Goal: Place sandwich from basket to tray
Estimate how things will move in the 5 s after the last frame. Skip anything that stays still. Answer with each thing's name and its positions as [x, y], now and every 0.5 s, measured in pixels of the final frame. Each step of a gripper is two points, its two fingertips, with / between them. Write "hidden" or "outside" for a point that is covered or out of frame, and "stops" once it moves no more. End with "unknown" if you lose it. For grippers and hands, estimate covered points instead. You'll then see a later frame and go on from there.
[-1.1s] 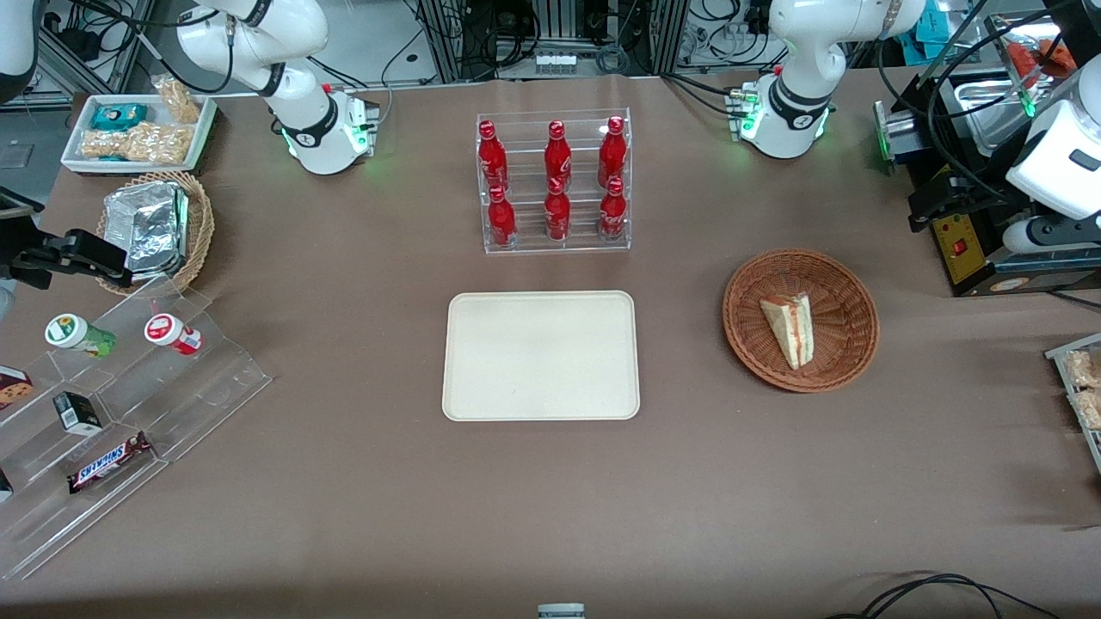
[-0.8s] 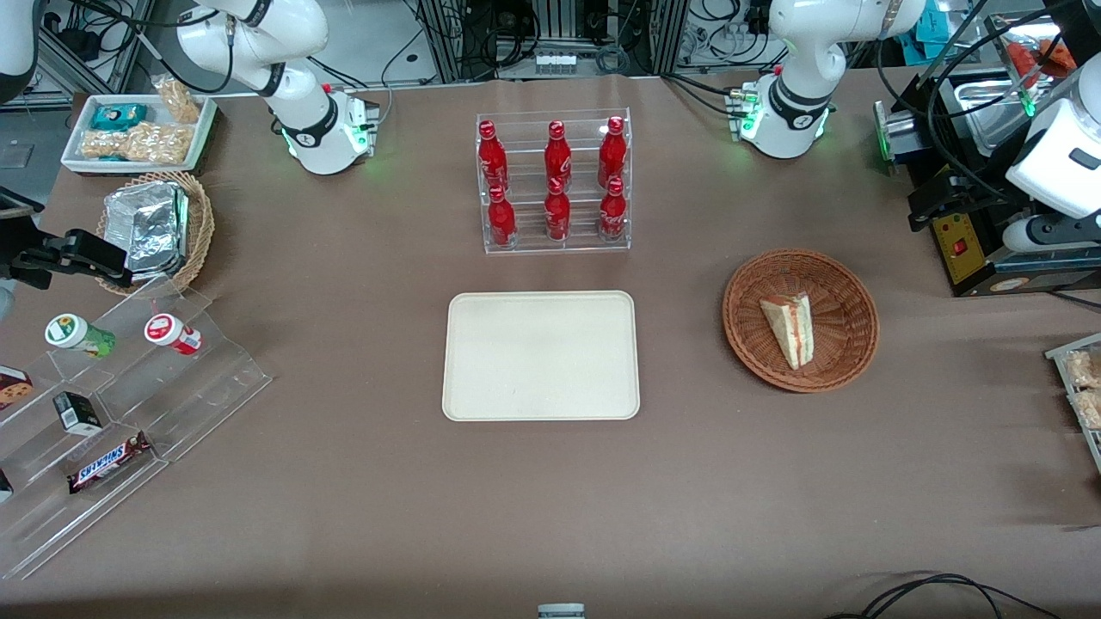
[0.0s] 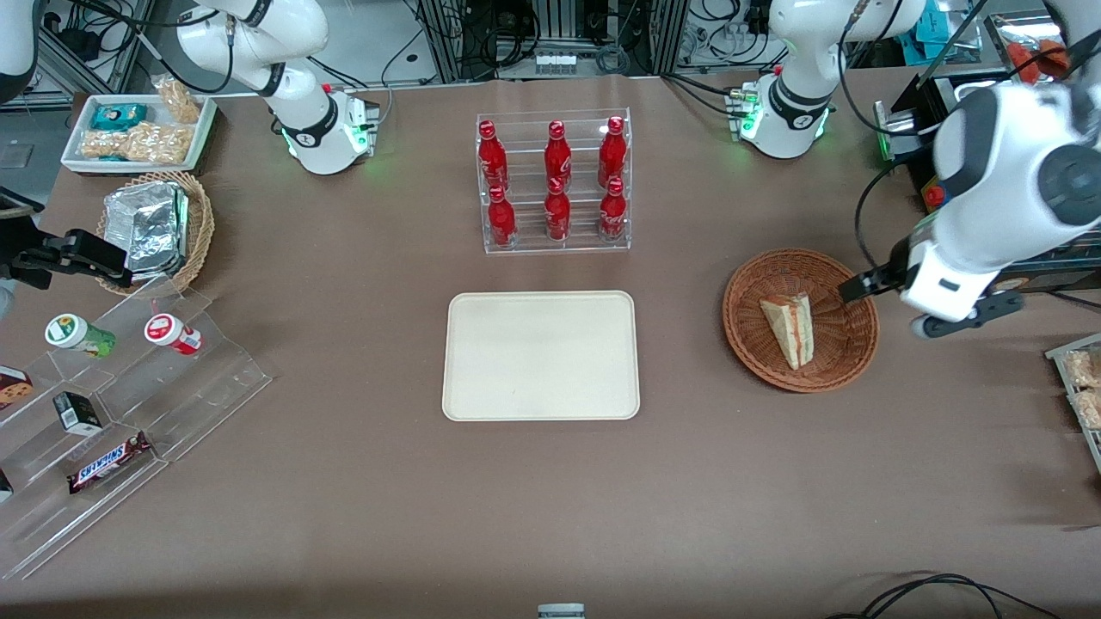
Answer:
wrapped triangular sandwich: [790, 328] [790, 328] [790, 328] [792, 326] [765, 321] [630, 332] [562, 353] stops
gripper: [848, 296]/[903, 278] [803, 325]/[841, 299] [771, 325]/[808, 301] [780, 318]/[795, 309] [766, 295]/[774, 292] [607, 294]/[614, 293] [554, 336]/[562, 335] [537, 354]/[578, 347] [686, 339]/[746, 323] [875, 294]/[943, 278] [903, 227]/[975, 213]

